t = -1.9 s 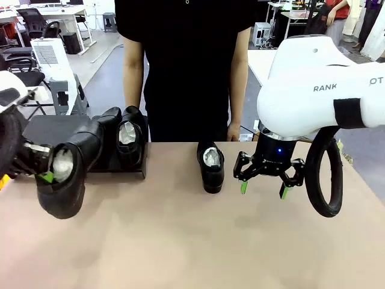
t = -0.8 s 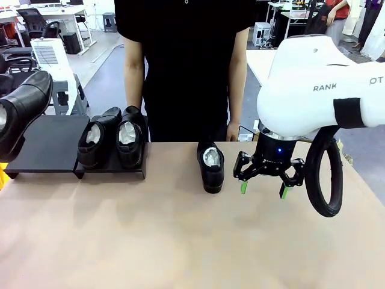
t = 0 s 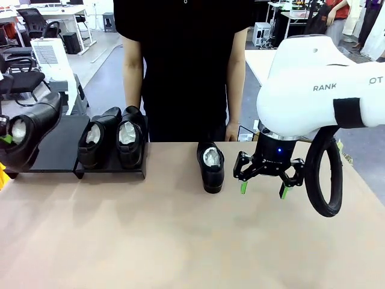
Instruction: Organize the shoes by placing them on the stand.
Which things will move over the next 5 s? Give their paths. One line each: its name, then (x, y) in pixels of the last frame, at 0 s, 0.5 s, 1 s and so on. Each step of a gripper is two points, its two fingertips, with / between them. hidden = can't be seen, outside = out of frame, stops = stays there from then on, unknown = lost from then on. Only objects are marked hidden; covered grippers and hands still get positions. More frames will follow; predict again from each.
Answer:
robot's left gripper: (8, 139)/(8, 139) (5, 133)/(5, 133) (15, 137)/(15, 137) (13, 140)/(13, 140) (14, 140)/(13, 140) (17, 138)/(2, 140) (16, 129)/outside (17, 130)/outside (17, 130)/outside (4, 108)/outside (26, 162)/(6, 165)

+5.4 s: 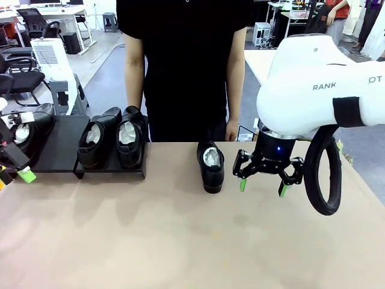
robot's right gripper: (280, 196)/(244, 190) (263, 152)/(231, 143) (261, 150)/(230, 142) (249, 154)/(221, 153) (236, 153)/(210, 151) (240, 155)/(214, 156) (241, 161)/(216, 164) (235, 164)/(219, 166) (227, 166)/(224, 167) (224, 165)/(223, 166) (220, 163)/(218, 163)

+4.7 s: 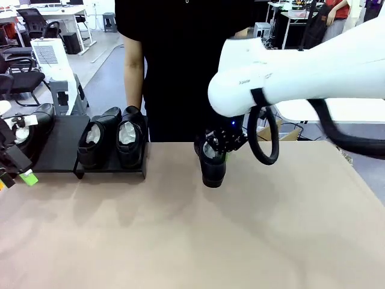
black leather shoe: (210, 157) (200, 170) (194, 177) (183, 208) (179, 214) (175, 220) stops
robot's right gripper: (224, 159)/(223, 159) (218, 172)/(216, 172) (212, 179)/(210, 179) (199, 211)/(197, 211) (189, 224)/(187, 224) (187, 224)/(184, 224) (194, 222)/(174, 222) (201, 220)/(167, 219) (200, 220)/(166, 218) (200, 220)/(166, 218) (244, 186)/(208, 187)

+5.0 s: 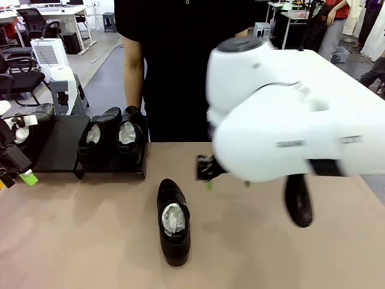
black leather shoe: (174, 222) (174, 222) (174, 222) (174, 222) (174, 222) (174, 222) (174, 222) (174, 222) (174, 222) (173, 223) (175, 230)
robot's left gripper: (33, 184)/(13, 185) (60, 186)/(38, 189) (87, 183)/(62, 191) (126, 191)/(94, 195) (146, 216)/(107, 222) (159, 211)/(122, 217) (172, 220)/(137, 223) (173, 226)/(139, 228) (170, 232)/(149, 234) (163, 233)/(161, 233) (165, 237)/(165, 237)
robot's right gripper: (244, 186)/(208, 187) (306, 187)/(270, 182) stops

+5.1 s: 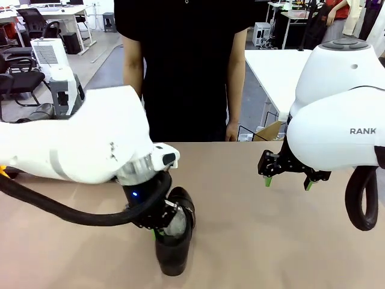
black leather shoe: (175, 231) (139, 207) (99, 177) (52, 134) (47, 115) (54, 121) (61, 127) (62, 132) (63, 137) (61, 138) (60, 138)
robot's left gripper: (161, 236)/(161, 236) (93, 197)/(93, 197) (84, 194)/(84, 194) (25, 142)/(25, 142) (26, 124)/(26, 124) (36, 131)/(36, 131) (45, 137)/(45, 137) (47, 142)/(47, 142) (49, 142)/(47, 143) (54, 138)/(34, 138) (54, 125)/(20, 123)

